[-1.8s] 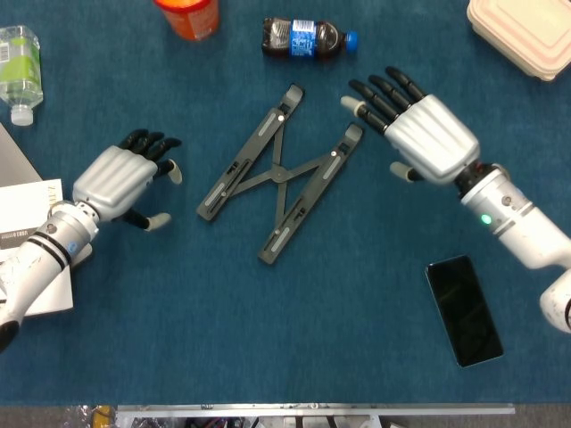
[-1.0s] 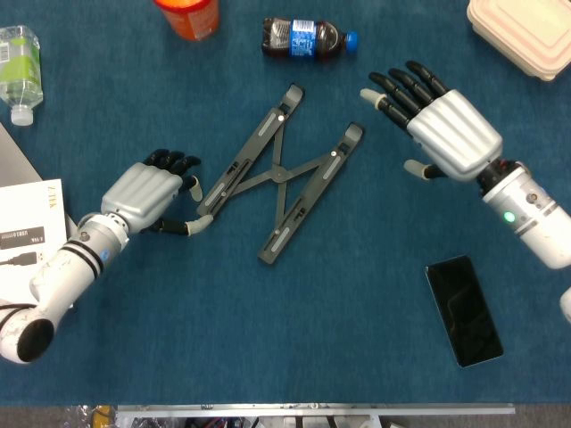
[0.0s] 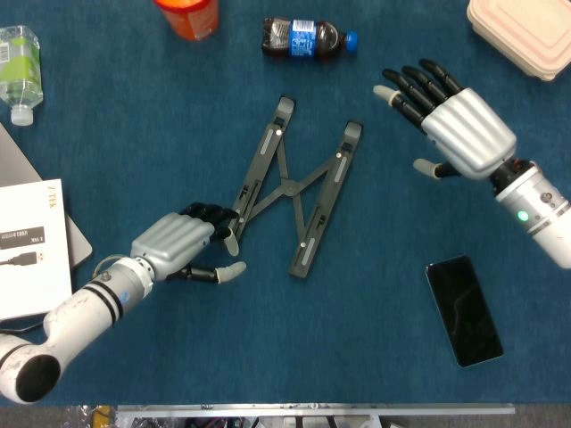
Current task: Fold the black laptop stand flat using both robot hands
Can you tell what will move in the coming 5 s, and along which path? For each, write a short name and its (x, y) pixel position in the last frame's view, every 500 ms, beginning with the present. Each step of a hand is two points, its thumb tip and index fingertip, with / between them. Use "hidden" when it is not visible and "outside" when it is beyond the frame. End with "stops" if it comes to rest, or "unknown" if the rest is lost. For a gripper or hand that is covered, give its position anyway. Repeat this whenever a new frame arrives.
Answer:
black folding laptop stand: (290, 187) (290, 187) (290, 187) (290, 187) (290, 188) (293, 190) (302, 196) stops
left robot hand: (244, 266)/(235, 254) (197, 236)/(194, 206) (227, 247)/(219, 224) (234, 251)/(227, 226) (228, 246)/(221, 221) (233, 255)/(228, 228) (227, 262)/(237, 224) (194, 240)/(232, 181) (214, 234)/(252, 169) (224, 236)/(260, 172) (229, 238)/(264, 173)
right robot hand: (415, 163)/(375, 88) (408, 169)/(365, 97) (410, 169)/(368, 95) (416, 167)/(377, 92) (418, 166)/(380, 91) (416, 168)/(378, 92) (414, 173)/(374, 99) (396, 192)/(345, 128) (383, 205)/(332, 144) (376, 210)/(322, 154) (361, 208)/(306, 156)

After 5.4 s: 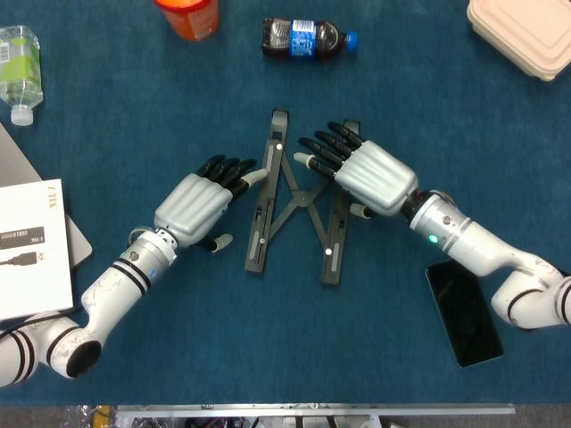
black folding laptop stand: (302, 197) (293, 195) (288, 197) (282, 200) (279, 202) (279, 202) (279, 202) (279, 202) (279, 202) (276, 200) (272, 200)
left robot hand: (231, 237)/(266, 172) (236, 241)/(272, 177) (238, 245)/(274, 180) (239, 251)/(272, 184) (223, 243)/(255, 175) (159, 214)/(178, 135) (104, 209)/(111, 123) (83, 215)/(83, 128) (80, 217)/(78, 131) stops
right robot hand: (352, 208)/(295, 156) (341, 206)/(285, 154) (333, 205)/(278, 152) (323, 205)/(267, 152) (319, 209)/(260, 154) (322, 213)/(248, 168) (318, 220)/(237, 190) (320, 226)/(237, 204) (318, 230)/(235, 211) (312, 232)/(229, 212) (307, 232)/(225, 210)

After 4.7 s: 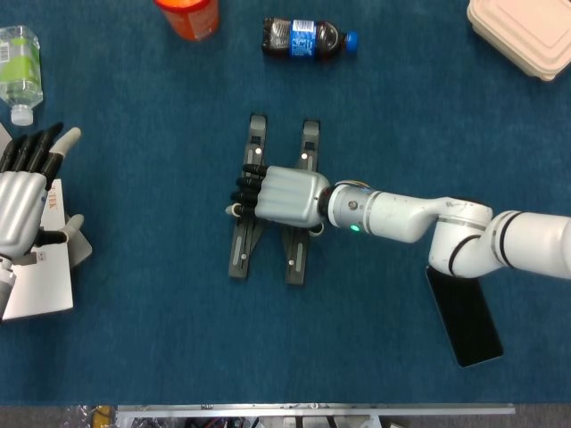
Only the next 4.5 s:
left robot hand: (82, 217)/(79, 131) (83, 218)/(79, 133) (85, 220)/(81, 134) (87, 221)/(84, 136) (90, 222)/(88, 136) (92, 223)/(89, 137) (80, 211)/(76, 125) (59, 192)/(54, 105) (26, 201)/(15, 111) outside
right robot hand: (310, 232)/(227, 210) (305, 232)/(224, 209) (303, 232)/(223, 209) (301, 233)/(221, 210) (299, 233)/(218, 210) (306, 231)/(225, 209) (340, 202)/(269, 162) (391, 156)/(335, 86) (552, 164)/(554, 76) outside

